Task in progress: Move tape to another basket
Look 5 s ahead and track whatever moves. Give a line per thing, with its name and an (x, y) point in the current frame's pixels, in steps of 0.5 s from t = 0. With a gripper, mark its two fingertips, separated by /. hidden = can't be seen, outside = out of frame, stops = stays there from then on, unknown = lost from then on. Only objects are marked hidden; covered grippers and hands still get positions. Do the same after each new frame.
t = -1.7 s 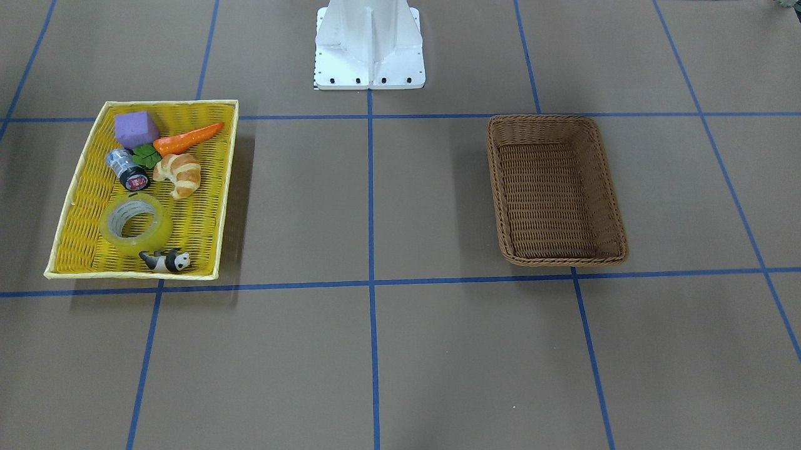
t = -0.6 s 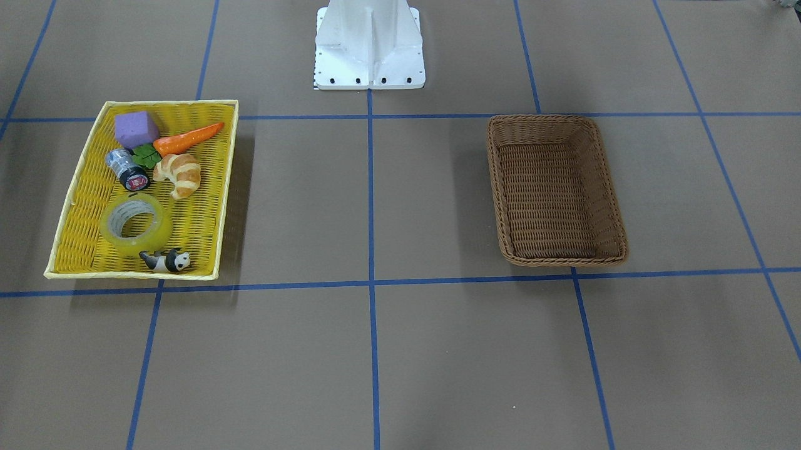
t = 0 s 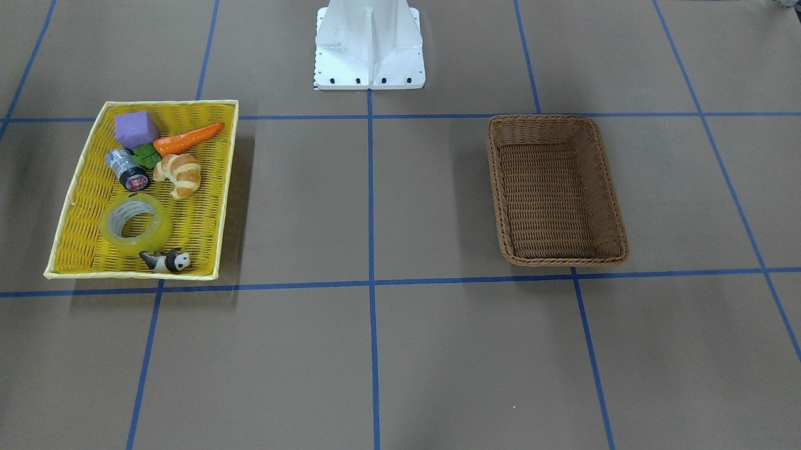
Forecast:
robot's right gripper: outside outside (9, 244)/outside (82, 234)/(33, 265) (121, 228)/(76, 257) (134, 225)/(92, 252) (131, 224)/(91, 249) (126, 223)/(87, 246) (118, 232)/(104, 240) (111, 234)/(101, 240) (107, 228)/(96, 234)

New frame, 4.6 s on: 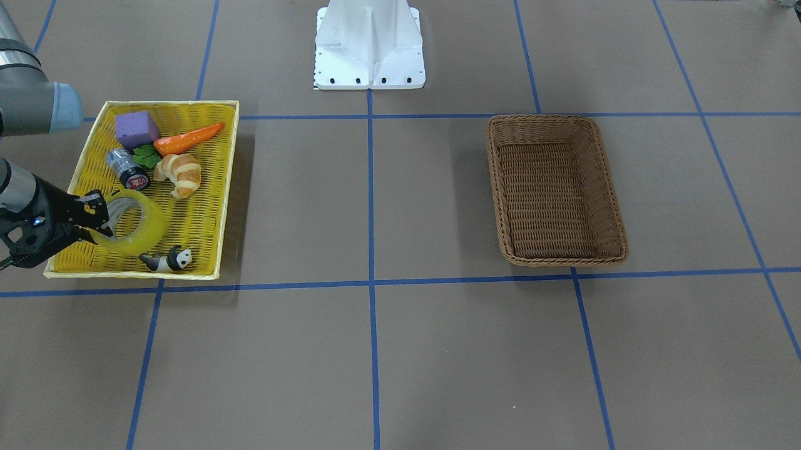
yellow tape roll: (130, 222) (152, 215) (173, 207) (202, 183) (243, 134) (284, 85) (326, 48) (355, 27) (368, 22) (370, 26) (371, 28)
robot's left gripper: outside outside outside (768, 177)/(728, 166) (701, 167)/(667, 142) (645, 143)/(622, 106) (537, 97)/(543, 50) (473, 59)/(487, 12) (423, 32)/outside (401, 21)/outside (391, 23)/outside
robot's right gripper: (106, 232)/(96, 238) (113, 228)/(102, 235) (161, 215)/(149, 220) (193, 191)/(182, 197) (225, 150)/(216, 159) (269, 106)/(263, 117) (333, 60)/(330, 73) (362, 36)/(360, 49) (364, 46)/(362, 58) stops

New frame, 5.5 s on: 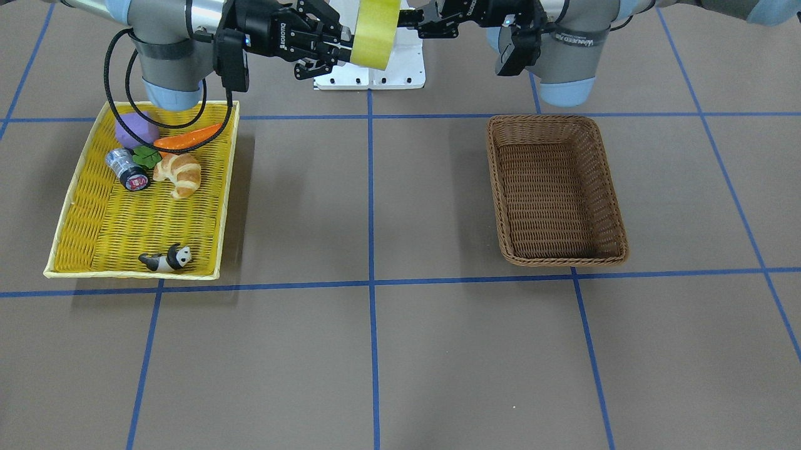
yellow tape roll: (377, 26) (382, 26) (386, 26) (389, 31) (433, 72) (514, 145) (548, 176) (568, 195) (582, 209) (566, 204) (552, 207)
robot's left gripper: (386, 20)/outside (384, 17)/outside (384, 11)/(384, 0) (387, 13)/(388, 3) (426, 58)/(425, 48) (508, 135)/(502, 127) (565, 178)/(557, 172) (582, 195)/(573, 191) (568, 198)/(558, 195) (563, 196)/(547, 192) (599, 184)/(554, 172)
robot's right gripper: (371, 47)/(368, 59) (373, 47)/(370, 59) (374, 38)/(369, 64) (365, 21)/(357, 71) (308, 76)/(292, 127) (217, 189)/(170, 230) (136, 250)/(70, 281) (88, 247)/(20, 276) (72, 239)/(6, 266) (73, 236)/(9, 263) (50, 234)/outside

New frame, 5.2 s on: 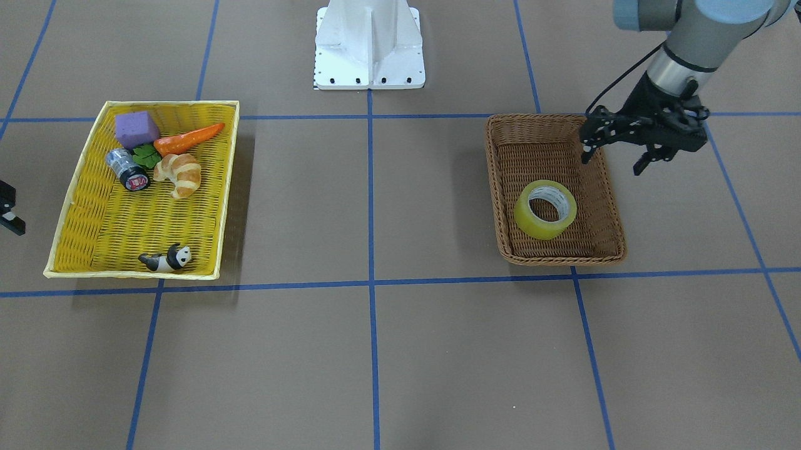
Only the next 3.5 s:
robot's left gripper: (638, 172)/(589, 161) (760, 154)/(703, 147) outside outside stops
robot's right gripper: (19, 232)/outside outside outside outside outside stops

